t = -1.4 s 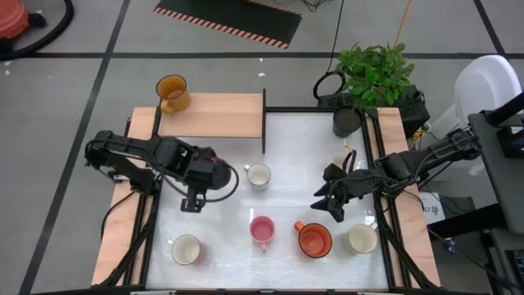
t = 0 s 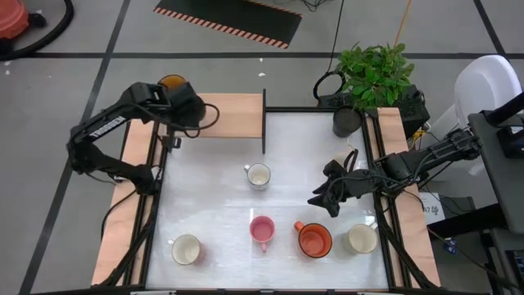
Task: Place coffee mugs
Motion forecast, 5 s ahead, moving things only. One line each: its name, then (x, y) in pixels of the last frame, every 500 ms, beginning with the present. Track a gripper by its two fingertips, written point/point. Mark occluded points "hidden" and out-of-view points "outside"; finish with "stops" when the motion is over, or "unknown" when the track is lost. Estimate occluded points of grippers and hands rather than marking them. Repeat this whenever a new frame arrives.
robot's left gripper: (185, 122)/(185, 123) (183, 124)/(183, 124) (182, 131)/(182, 133) (181, 128)/(180, 134) (183, 119)/(182, 133) (183, 113)/(182, 127) (183, 112)/(185, 127) (168, 113)/(180, 123) (158, 115)/(169, 123) (159, 109)/(171, 117) (165, 111)/(177, 117)
robot's right gripper: (307, 201)/(311, 193) (306, 199)/(311, 193) (305, 197)/(311, 192) (303, 189)/(309, 184) (299, 180)/(304, 175) (298, 178)/(304, 172) (294, 174)/(299, 169) (251, 157)/(254, 152) (226, 115)/(226, 114) (214, 93)/(214, 93) (214, 95)/(214, 95)

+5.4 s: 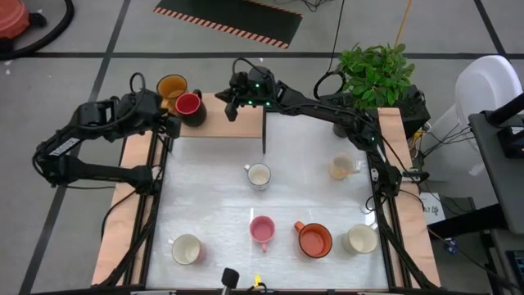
robot's left gripper: (169, 109)/(182, 115) (169, 109)/(182, 116) (170, 109)/(182, 116) (170, 110)/(183, 117) (172, 112)/(184, 120) (172, 112)/(183, 120) (171, 114)/(183, 122) (172, 114)/(183, 123) (172, 114)/(183, 123) (172, 116)/(183, 124) (182, 113)/(189, 121)
robot's right gripper: (216, 94)/(216, 94) (214, 99)/(214, 99) (207, 100)/(207, 100) (208, 103)/(208, 103) (208, 105)/(208, 105) (202, 118)/(202, 118) (208, 110)/(208, 110) (205, 107)/(205, 107) (199, 120)/(199, 120) (198, 120)/(198, 120) (204, 141)/(204, 141)

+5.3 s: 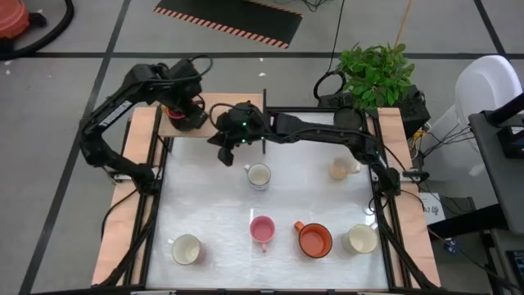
robot's left gripper: (192, 111)/(199, 118) (187, 105)/(198, 115) (178, 99)/(195, 110) (177, 103)/(193, 113) (177, 105)/(192, 117) (177, 104)/(191, 117) (176, 112)/(189, 124) (178, 116)/(187, 127) (184, 123)/(186, 125) stops
robot's right gripper: (208, 141)/(208, 141) (223, 138)/(223, 138) (227, 138)/(227, 138) (242, 131)/(242, 131) (244, 128)/(244, 128) (245, 125)/(245, 125) stops

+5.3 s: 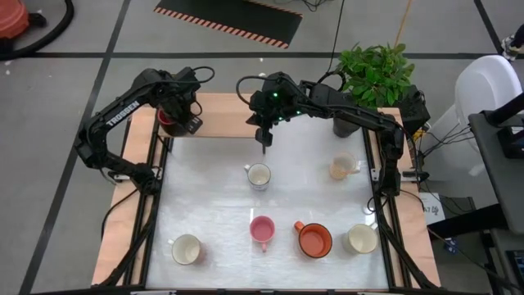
robot's left gripper: (181, 122)/(186, 125) (177, 119)/(188, 127) (182, 116)/(193, 127) (200, 127)/(206, 133) (190, 127)/(195, 131) (187, 123)/(192, 127) (184, 121)/(188, 124) (183, 121)/(187, 123) (186, 128)/(190, 131) (197, 144)/(199, 148) (198, 167)/(199, 171)
robot's right gripper: (246, 122)/(246, 122) (248, 123)/(248, 123) (247, 122)/(247, 122) (247, 122)/(247, 122) (247, 124)/(247, 124) (248, 129)/(248, 129) (251, 127)/(251, 127) (252, 127)/(252, 127) (252, 126)/(252, 126) (251, 132)/(251, 132) (248, 159)/(248, 159)

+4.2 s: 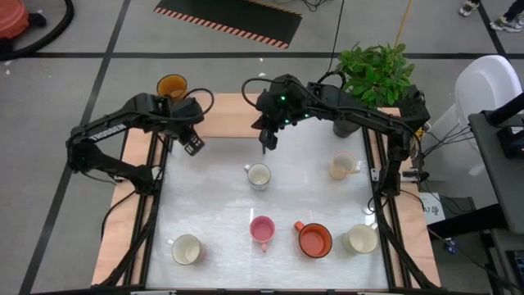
robot's left gripper: (189, 132)/(192, 136) (198, 153)/(200, 157) (196, 176)/(197, 181) (199, 187)/(200, 192) (193, 215)/(193, 221) (192, 243)/(193, 259) (179, 262)/(177, 287) (165, 265)/(159, 291) (179, 263)/(168, 288) (190, 257)/(181, 281) (199, 255)/(198, 265)
robot's right gripper: (252, 127)/(252, 127) (249, 143)/(249, 143) (249, 171)/(249, 171) (255, 205)/(255, 205) (263, 223)/(263, 223) (266, 223)/(266, 223) (277, 228)/(277, 228) (277, 228)/(277, 228) (277, 227)/(277, 227) (275, 219)/(275, 219) (273, 217)/(273, 217)

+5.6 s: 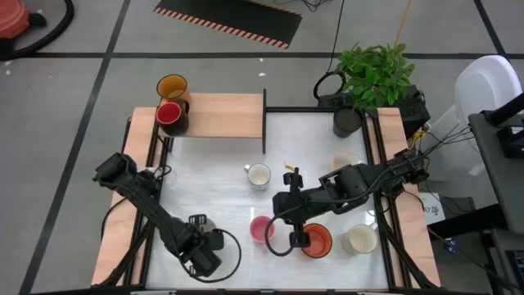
white and pink gradient mug: (203, 233) (211, 228) (221, 216) (231, 204) (245, 162) (240, 119) (226, 94) (212, 80) (210, 80) stops
robot's left gripper: (206, 246)/(206, 247) (211, 241)/(211, 242) (215, 238)/(215, 239) (219, 222)/(218, 224) (239, 172)/(238, 173) (233, 127)/(233, 129) (224, 100)/(224, 102) (213, 90)/(213, 91) (207, 89)/(207, 91) stops
robot's right gripper: (275, 216)/(275, 216) (279, 213)/(279, 213) (285, 211)/(285, 211) (284, 210)/(284, 210) (282, 200)/(282, 200) (279, 185)/(279, 185) (276, 178)/(276, 178) stops

